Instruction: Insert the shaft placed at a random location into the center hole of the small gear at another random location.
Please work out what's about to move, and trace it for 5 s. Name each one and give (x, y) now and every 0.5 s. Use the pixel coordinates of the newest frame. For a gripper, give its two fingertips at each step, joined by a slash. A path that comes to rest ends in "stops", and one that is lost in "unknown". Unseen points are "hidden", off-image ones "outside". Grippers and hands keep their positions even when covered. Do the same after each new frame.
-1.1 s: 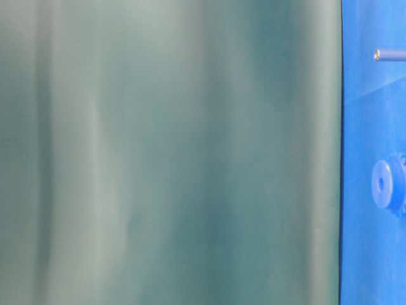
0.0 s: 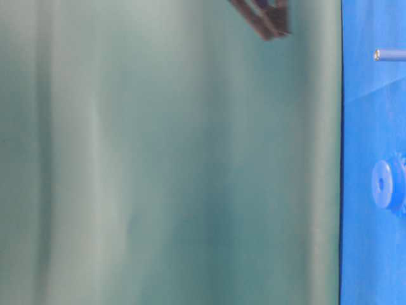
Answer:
light blue shaft: (401, 55) (401, 55) (401, 55) (401, 55) (355, 54) (338, 71) (329, 141) (329, 185) (353, 185) (375, 185) (390, 185)
black robot gripper: (284, 34)/(270, 38) (330, 48)/(316, 50) (376, 63)/(362, 62) (383, 65)/(375, 65) (336, 64)/(331, 64) (318, 82)/(314, 81) (312, 152)/(307, 150) (312, 196)/(308, 193) (335, 197)/(331, 194) (358, 199)/(353, 195) (372, 198)/(367, 194)

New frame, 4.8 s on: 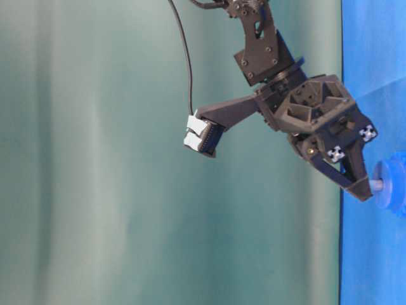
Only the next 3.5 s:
light blue shaft: (385, 185) (396, 184) stops
black robot gripper: (368, 198)/(363, 194) (378, 197)/(373, 193) (381, 199)/(371, 192) (384, 200)/(370, 192) (329, 202)/(317, 192) (292, 169)/(282, 161) (277, 76)/(268, 72) (240, 16)/(244, 2)

